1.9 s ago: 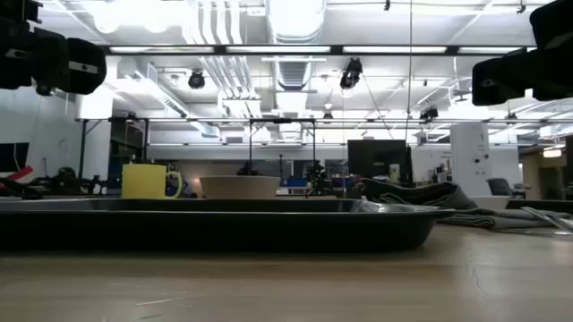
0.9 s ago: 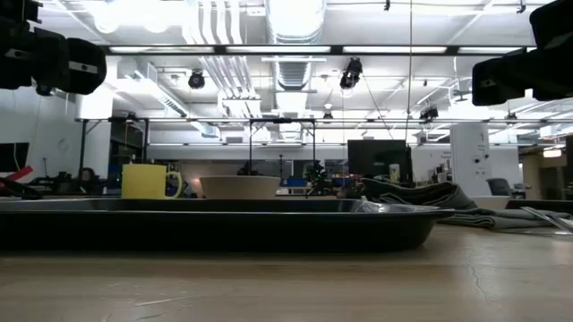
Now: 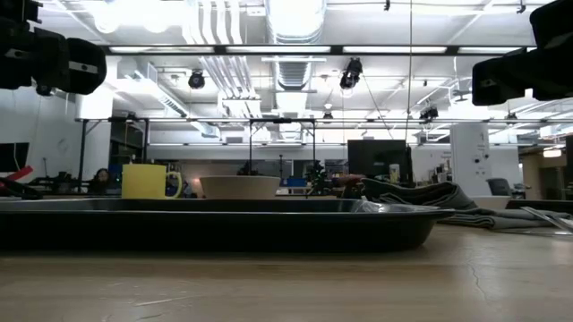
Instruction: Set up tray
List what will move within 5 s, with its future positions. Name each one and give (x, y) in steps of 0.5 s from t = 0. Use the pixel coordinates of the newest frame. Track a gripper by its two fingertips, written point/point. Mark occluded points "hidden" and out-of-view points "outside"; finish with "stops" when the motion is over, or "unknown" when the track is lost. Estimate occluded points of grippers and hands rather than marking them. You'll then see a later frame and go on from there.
robot's left gripper: (41, 51)/(1, 41) (41, 51)/(1, 41) (41, 51)/(1, 41) (41, 51)/(1, 41) (41, 51)/(1, 41) (41, 51)/(1, 41) (41, 51)/(1, 41) (41, 51)/(1, 41) (41, 51)/(1, 41) (42, 47)/(2, 37) (96, 14)/(77, 11)

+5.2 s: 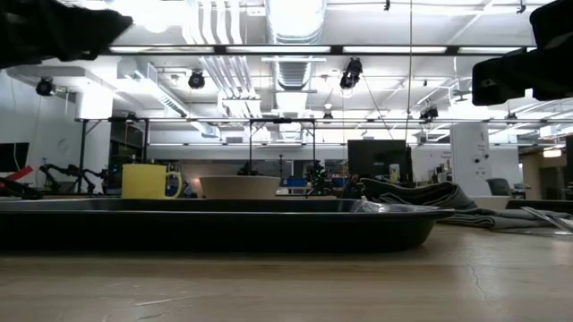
robot's left gripper: (126, 28)/(118, 26) (136, 62)/(138, 59) (143, 85)/(149, 84) (138, 81)/(144, 80) (138, 121)/(145, 121) (138, 149)/(144, 149) (144, 161)/(150, 163) (143, 163)/(148, 164) (139, 171)/(145, 172) (142, 171)/(148, 172) (144, 172)/(145, 172)

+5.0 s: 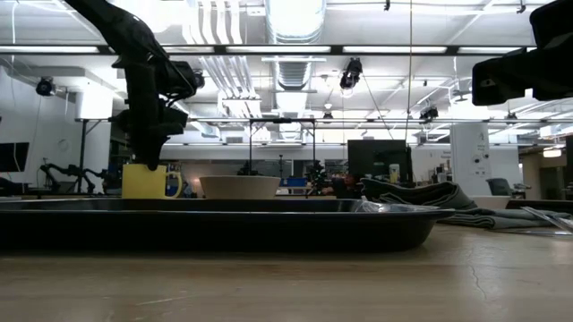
yellow mug: (147, 186) (150, 178) (154, 170) (155, 160) (142, 162) (123, 174) (118, 182) stops
robot's left gripper: (144, 172)/(145, 172) (145, 164)/(145, 164) (155, 150)/(155, 150) (153, 138)/(153, 138) (132, 141)/(132, 141) (123, 151)/(123, 151) (114, 163)/(114, 163) (116, 162)/(116, 162) (116, 162)/(117, 163) (117, 162)/(117, 162) (147, 122)/(148, 121)

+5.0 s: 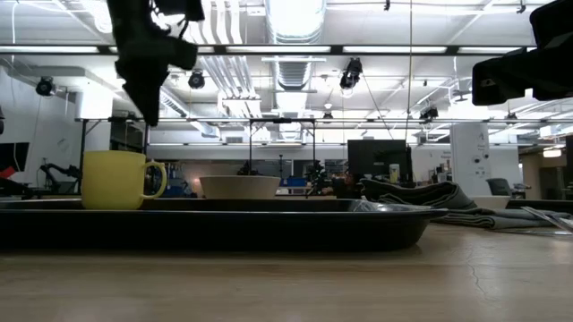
robot's left gripper: (147, 122)/(148, 121) (167, 108)/(168, 106) (134, 58)/(123, 48) outside outside outside outside outside outside outside outside
robot's right gripper: (497, 67)/(486, 70) (496, 67)/(486, 70) (497, 67)/(486, 70) (497, 67)/(486, 70) (497, 67)/(486, 70) (497, 67)/(486, 70) (497, 66)/(486, 70) (497, 66)/(486, 70) (497, 66)/(486, 70) (496, 66)/(486, 70) (495, 55)/(484, 59)

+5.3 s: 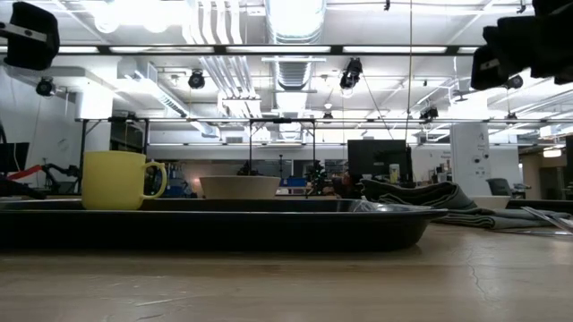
white plate: (440, 206) (440, 206) (440, 206) (440, 206) (440, 206) (440, 206) (440, 206) (439, 206) (438, 204) (432, 200) (411, 185)
robot's right gripper: (493, 26)/(482, 32) (458, 48)/(453, 52) (450, 81)/(448, 84) (431, 95)/(430, 97) (431, 116)/(430, 117) (431, 156)/(429, 154) (421, 183)/(422, 176) (422, 205)/(422, 198) (425, 212)/(425, 209) (423, 204)/(423, 204) (410, 185)/(410, 185)

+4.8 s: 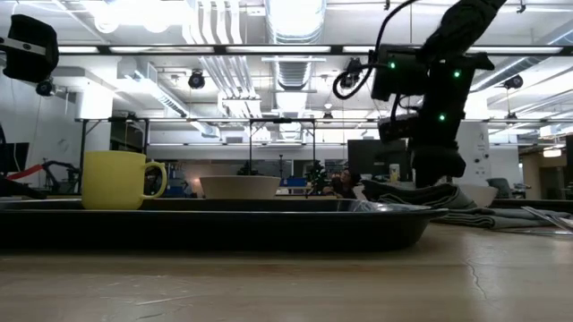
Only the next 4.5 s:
white plate: (425, 196) (388, 168) (361, 148) (331, 151) (279, 157) (205, 149) (133, 138) (85, 160) (74, 194) (73, 206)
robot's right gripper: (419, 197)/(419, 197) (393, 164)/(393, 164) (392, 142)/(392, 142) (381, 150)/(381, 150) (337, 153)/(337, 153) (274, 159)/(274, 159) (216, 162)/(216, 162) (166, 174)/(166, 174) (153, 190)/(153, 190) (154, 211)/(154, 211)

